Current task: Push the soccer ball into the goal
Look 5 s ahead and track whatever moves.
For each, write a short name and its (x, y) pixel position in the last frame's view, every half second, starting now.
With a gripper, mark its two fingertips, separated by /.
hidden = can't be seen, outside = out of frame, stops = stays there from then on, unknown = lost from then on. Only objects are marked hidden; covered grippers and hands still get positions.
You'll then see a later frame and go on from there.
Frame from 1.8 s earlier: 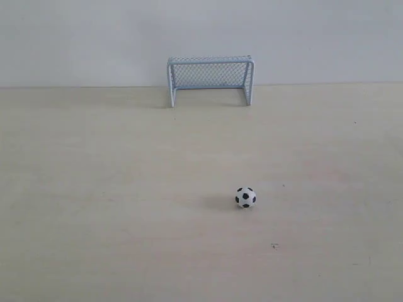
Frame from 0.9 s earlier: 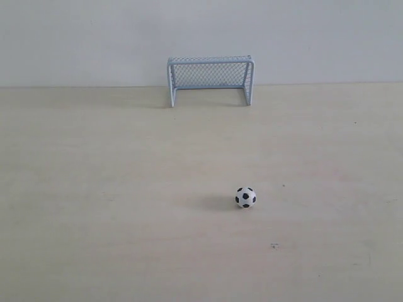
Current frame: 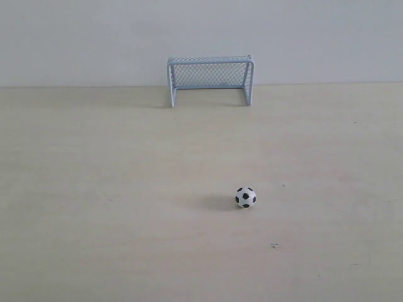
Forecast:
robot's right gripper: outside outside outside outside outside outside outside outside (382, 97)/(382, 97) (352, 121)/(352, 121) (308, 152)/(308, 152)

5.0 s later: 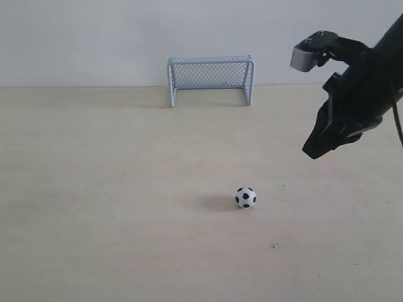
robot's right gripper: (308, 152)/(308, 152) (291, 160)/(291, 160) (282, 187)/(282, 187) (268, 231)/(268, 231) (268, 231)/(268, 231) (268, 231)/(268, 231) (265, 232)/(265, 232) (268, 224)/(268, 224) (261, 216)/(261, 216) (246, 227)/(246, 227) (254, 221)/(254, 221)

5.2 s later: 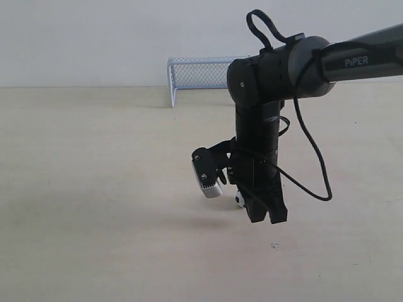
black and white soccer ball: (246, 198) (246, 198) (236, 181) (191, 89) (189, 110) (205, 133) (221, 163) (240, 202) hidden hidden hidden
robot's right gripper: (256, 220)/(256, 220) (260, 224)/(260, 224) (241, 198)/(241, 198) (255, 201)/(255, 201) (266, 166)/(266, 166) (311, 154)/(311, 154) (334, 157)/(334, 157) (360, 162)/(360, 162) (387, 173)/(387, 173) (398, 199)/(398, 199) (398, 200)/(398, 200)

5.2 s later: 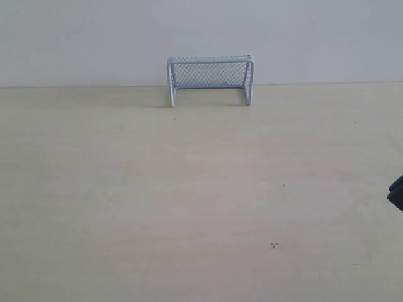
robot's right gripper: (397, 199)/(397, 199) outside outside outside outside outside outside outside outside outside outside

